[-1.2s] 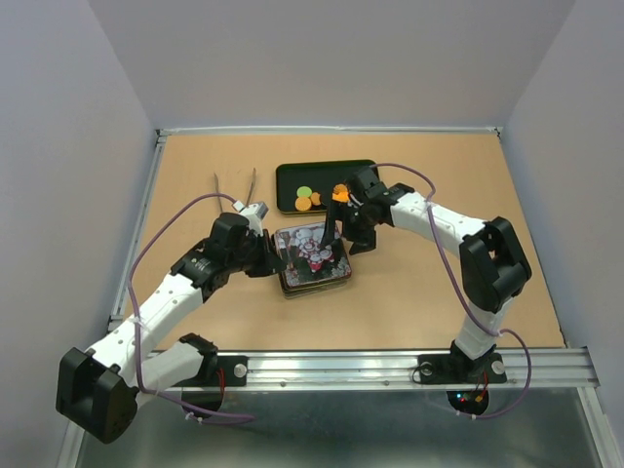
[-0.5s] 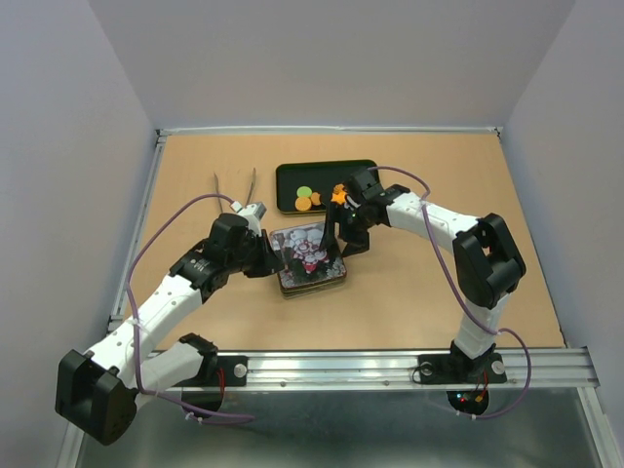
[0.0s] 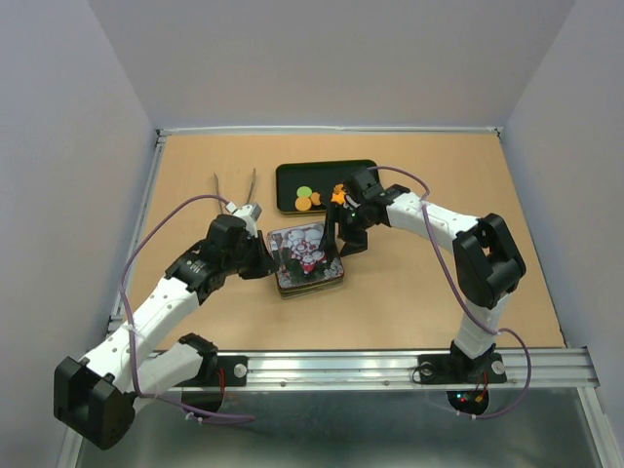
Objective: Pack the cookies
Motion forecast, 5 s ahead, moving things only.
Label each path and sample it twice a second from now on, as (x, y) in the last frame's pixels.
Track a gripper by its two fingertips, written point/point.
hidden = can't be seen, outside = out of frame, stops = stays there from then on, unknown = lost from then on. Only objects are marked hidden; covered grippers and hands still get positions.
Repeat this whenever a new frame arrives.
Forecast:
robot's left gripper: (277, 267)/(277, 267) (284, 270)/(284, 270) (281, 277)/(281, 277) (278, 242)/(278, 242) (268, 235)/(268, 235) (263, 219)/(263, 219) (260, 195)/(293, 199) (247, 188)/(281, 195) (190, 213)/(226, 210) (167, 234)/(199, 224) (175, 217)/(207, 210)
robot's right gripper: (318, 250)/(338, 255) (317, 249)/(336, 254) (316, 248)/(336, 254) (316, 248)/(336, 254) (315, 245)/(343, 251) (321, 218)/(350, 224) (352, 200)/(384, 200) (383, 208)/(417, 212) (403, 213)/(438, 219) (395, 214)/(430, 221) (385, 217)/(419, 224)

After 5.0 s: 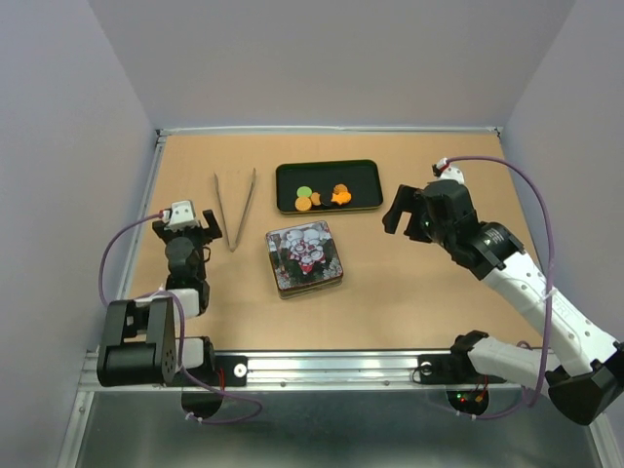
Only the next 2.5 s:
robot's left gripper: (175, 216)/(207, 210) (188, 219)/(219, 215) stops
robot's right gripper: (385, 217)/(419, 224) (383, 213)/(417, 221) (393, 207)/(428, 217) (448, 214)/(480, 230) (439, 226)/(470, 238) (435, 219)/(466, 228)

